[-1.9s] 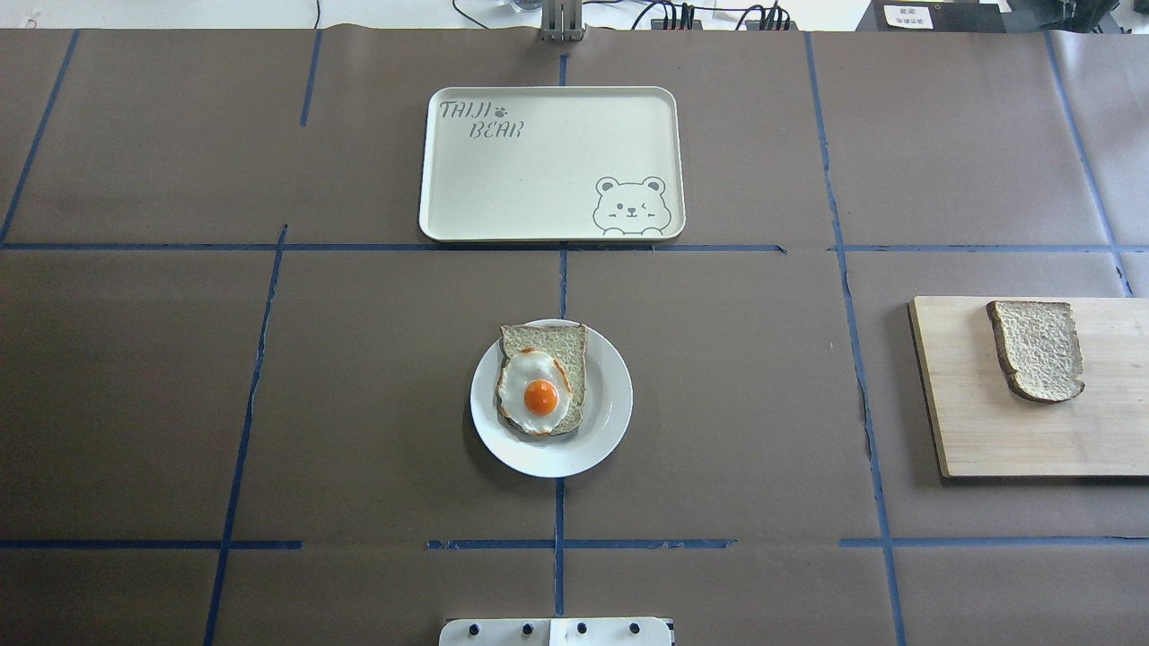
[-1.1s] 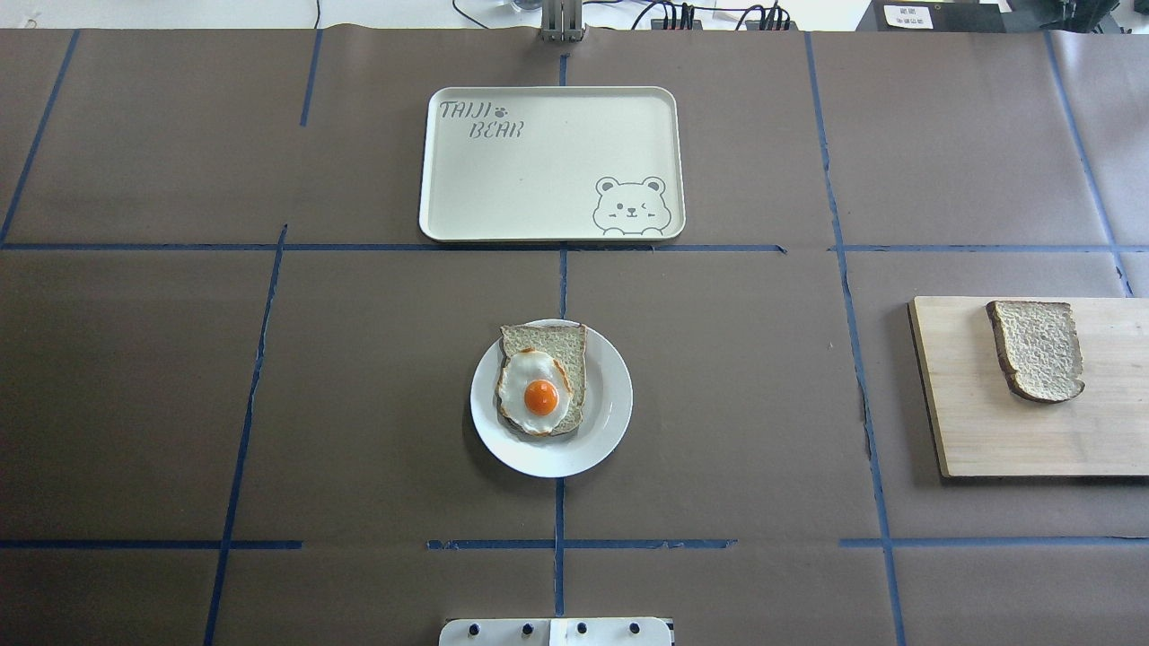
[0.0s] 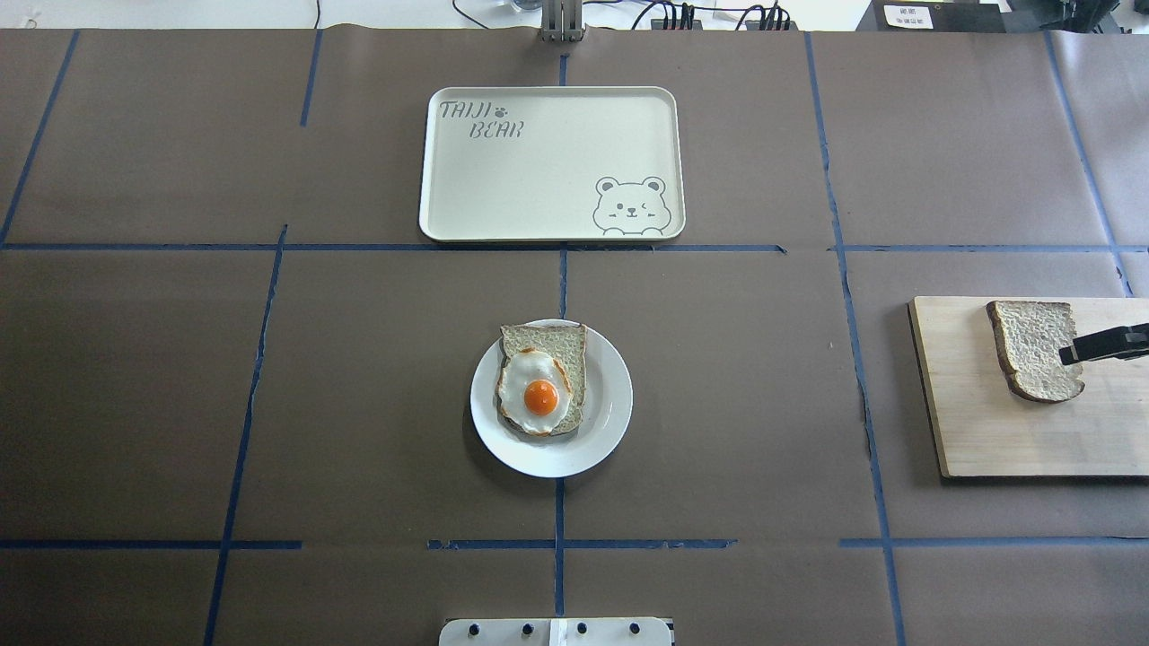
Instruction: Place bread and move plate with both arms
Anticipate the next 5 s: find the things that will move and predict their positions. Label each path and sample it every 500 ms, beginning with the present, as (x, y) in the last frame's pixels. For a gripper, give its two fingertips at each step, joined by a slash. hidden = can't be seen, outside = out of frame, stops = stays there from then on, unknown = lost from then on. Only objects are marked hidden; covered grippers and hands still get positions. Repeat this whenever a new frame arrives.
plain bread slice: (1036, 350) (1036, 350) (1036, 350) (1030, 351) (1020, 352) (1005, 339) (958, 293) (833, 244) (659, 249) (558, 306) (536, 348)
robot's right gripper: (1064, 357)/(1119, 352) (1040, 361)/(1090, 357) (1044, 365)/(1088, 362) (1046, 365)/(1081, 364) (1059, 363)/(1061, 363) (1053, 359)/(1055, 359) (1023, 316)/(1025, 316) (886, 242)/(887, 243) (700, 255)/(702, 256) (589, 314)/(591, 314) (569, 364)/(571, 365)

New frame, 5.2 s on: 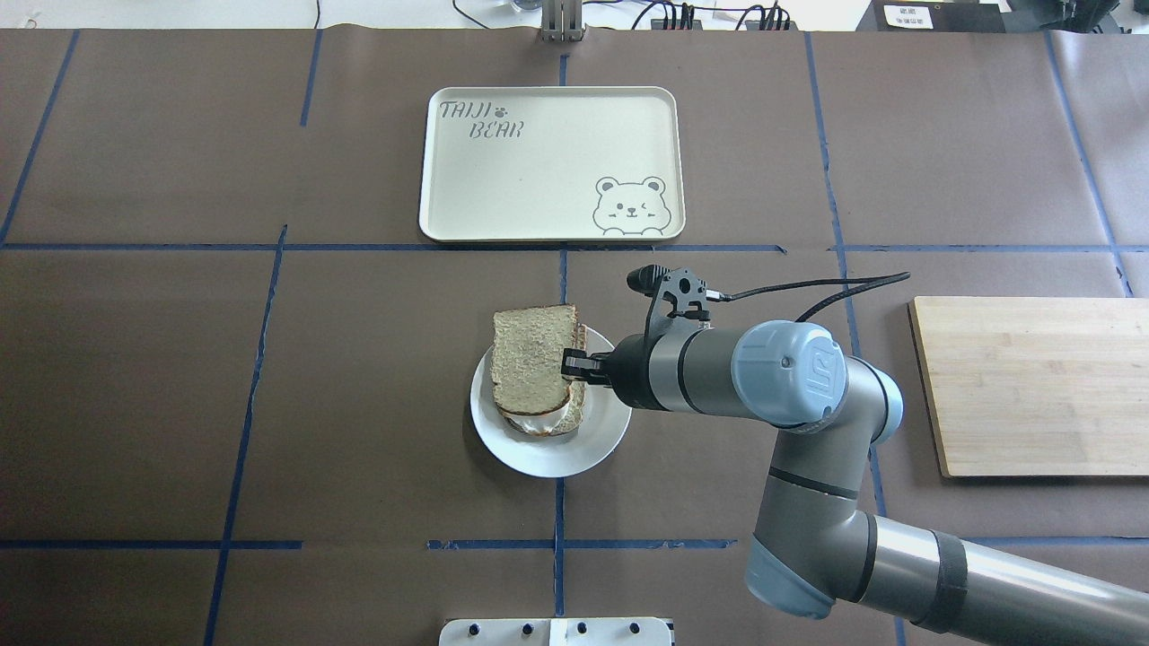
robot's left gripper: outside outside outside outside outside outside outside outside outside/(26, 249) (109, 288)/(150, 281) (239, 333)/(275, 319)
robot's right gripper: (569, 372)/(571, 372) (574, 384)/(576, 385) (576, 386)/(578, 386) (583, 360)/(627, 369) (688, 273)/(754, 284) (918, 240)/(988, 229) outside outside outside stops

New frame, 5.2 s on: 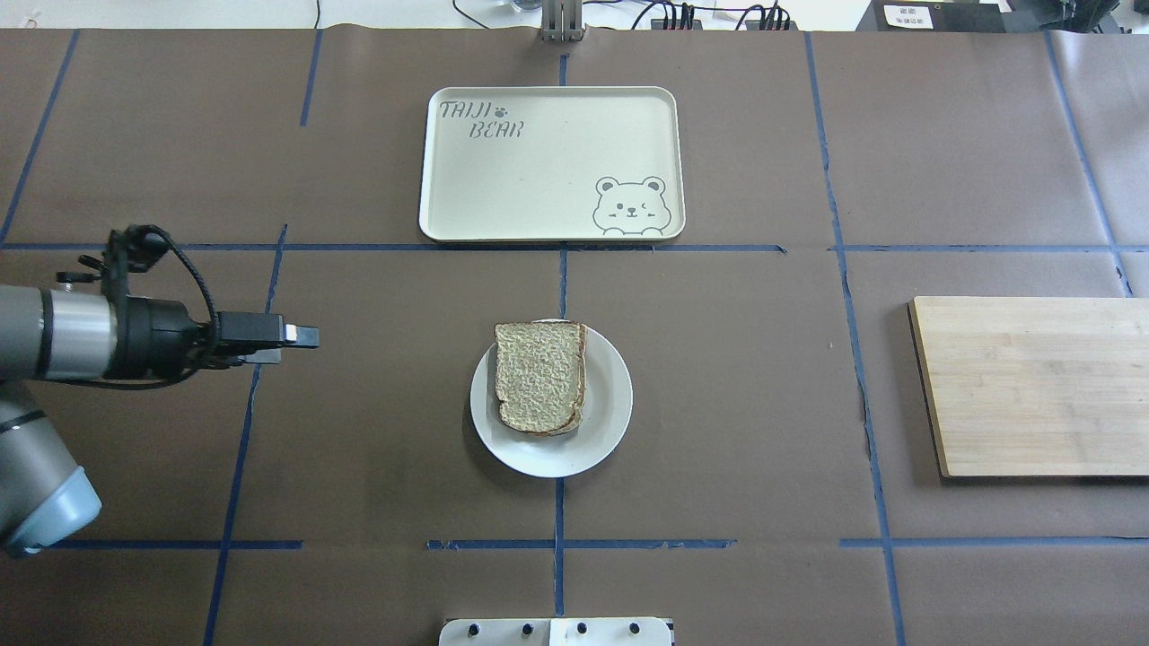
plain bread slice: (540, 375) (540, 375) (540, 375) (540, 375) (540, 375) (540, 375) (547, 372) (558, 361) (550, 268) (542, 176) (539, 132)
white round plate: (551, 398) (551, 398) (551, 398) (551, 398) (551, 398) (551, 398) (558, 395) (565, 384) (560, 289) (554, 195) (552, 150)
sandwich base bread slice: (542, 380) (542, 380) (542, 380) (542, 380) (542, 380) (542, 380) (548, 377) (556, 366) (550, 276) (543, 186) (541, 143)
robot's left gripper: (277, 346)/(312, 331) (418, 398)/(454, 380) (456, 417)/(489, 400) (475, 414)/(496, 402) (477, 414)/(494, 402) (486, 412)/(499, 403) (503, 405)/(508, 402) (508, 388)/(509, 387) (493, 310)/(494, 308) (505, 202)/(506, 200) (516, 165)/(517, 163)

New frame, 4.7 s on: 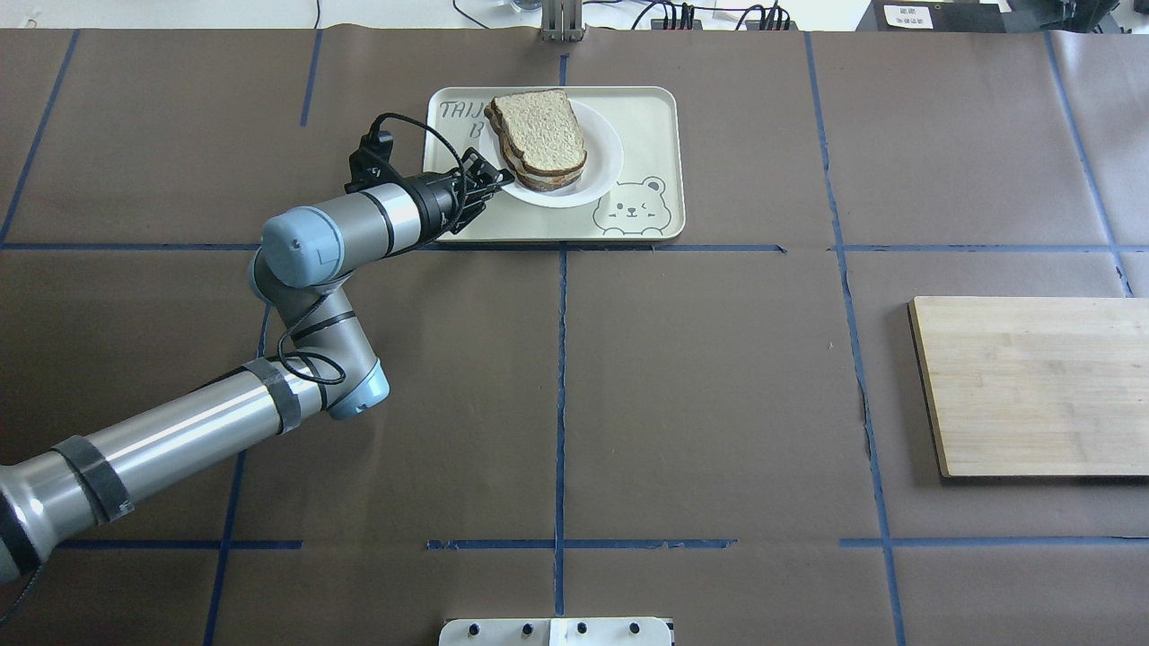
robot's left gripper: (512, 174)/(513, 172) (517, 167)/(520, 161) (495, 187)/(518, 148) (404, 195)/(440, 145) (174, 248)/(242, 239) outside/(5, 292) outside outside outside stops

